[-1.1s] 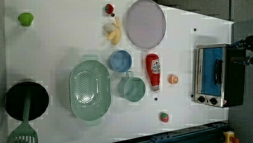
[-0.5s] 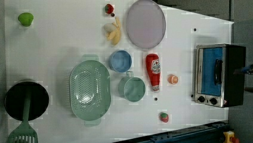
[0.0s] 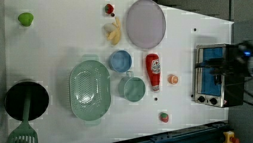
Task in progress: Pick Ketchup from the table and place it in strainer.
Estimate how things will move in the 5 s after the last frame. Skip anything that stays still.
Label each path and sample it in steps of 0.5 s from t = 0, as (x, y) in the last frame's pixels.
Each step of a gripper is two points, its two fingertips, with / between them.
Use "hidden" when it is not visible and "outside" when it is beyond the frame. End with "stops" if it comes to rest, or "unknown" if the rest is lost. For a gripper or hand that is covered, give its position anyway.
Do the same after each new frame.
red ketchup bottle: (153, 71) (153, 71) (153, 71) (154, 71) (154, 69) (165, 66) (187, 60) (166, 64) (114, 86) (100, 89) (94, 87)
black robot gripper: (196, 66)/(210, 73) (169, 73)/(186, 74) (159, 72)/(175, 72) (151, 75)/(165, 75) (147, 75)/(158, 74) (157, 73)/(167, 73) (176, 68)/(187, 69) (152, 73)/(165, 74) (102, 94)/(115, 94) (104, 87)/(118, 89) (116, 75)/(132, 79)

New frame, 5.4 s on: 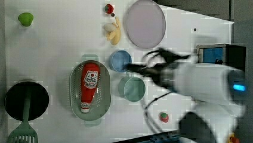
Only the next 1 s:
black robot gripper: (125, 67)/(142, 72) (172, 65)/(185, 76) (218, 62)/(229, 79)

